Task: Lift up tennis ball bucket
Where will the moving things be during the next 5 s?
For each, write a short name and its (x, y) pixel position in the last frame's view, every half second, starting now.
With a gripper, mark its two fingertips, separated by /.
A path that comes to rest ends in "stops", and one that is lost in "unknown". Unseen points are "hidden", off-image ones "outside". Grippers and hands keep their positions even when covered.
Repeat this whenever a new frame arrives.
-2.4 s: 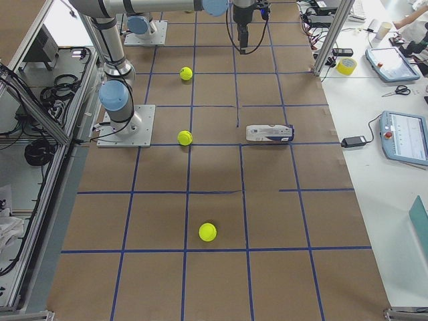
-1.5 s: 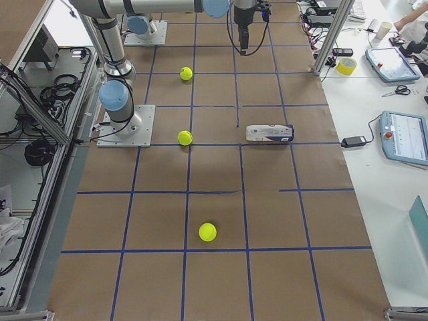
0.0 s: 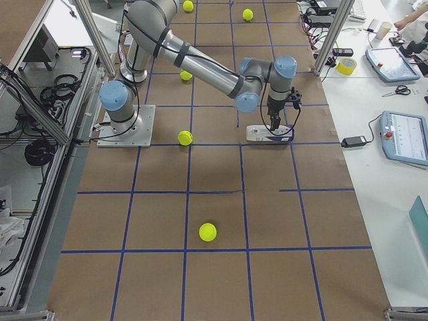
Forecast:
white tennis ball can: (270, 133) (270, 133) (270, 133) (270, 134) (268, 122) (266, 103) (262, 86) (253, 74) (244, 62) (239, 57) (236, 57)
robot's right gripper: (269, 115)/(272, 130) (270, 123)/(273, 138) (269, 130)/(272, 144) (268, 132)/(272, 146) (269, 132)/(273, 143) (268, 111)/(273, 122) (256, 82)/(265, 91) (245, 66)/(257, 69) (239, 59)/(252, 58) (230, 58)/(241, 56) (227, 60)/(239, 58)

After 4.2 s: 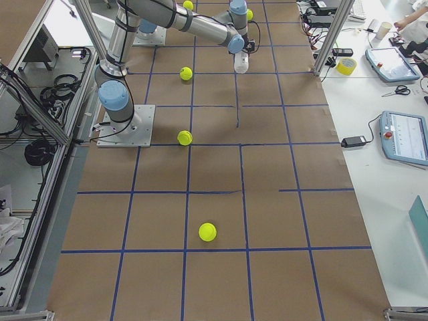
robot's left gripper: outside outside outside outside outside outside/(237, 0) (232, 14)/(236, 13) (230, 28)/(234, 24) (228, 36)/(232, 31) (228, 41)/(231, 36) (229, 45)/(232, 40)
robot's right gripper: (235, 58)/(248, 57) (228, 59)/(240, 56) (226, 61)/(239, 58) (226, 55)/(241, 52) (234, 46)/(250, 46) (240, 49)/(255, 55) (243, 52)/(254, 63) (243, 57)/(252, 70) (243, 54)/(247, 68) (231, 43)/(233, 57) (226, 35)/(227, 49)

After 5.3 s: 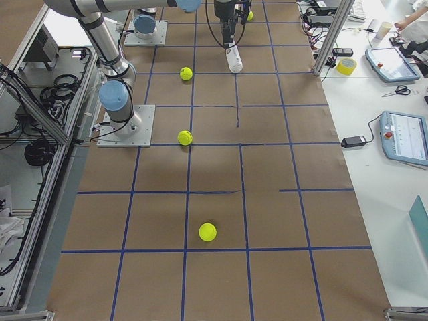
white tennis ball can: (233, 56) (242, 47) (250, 39) (257, 34) (262, 29) (260, 34) stops
robot's left gripper: (229, 46)/(231, 42) (238, 40)/(239, 39) (256, 24)/(256, 24) (263, 19)/(263, 19) (262, 27)/(262, 27) (260, 32)/(260, 32) (259, 24)/(259, 32) (259, 7)/(259, 16) outside outside outside

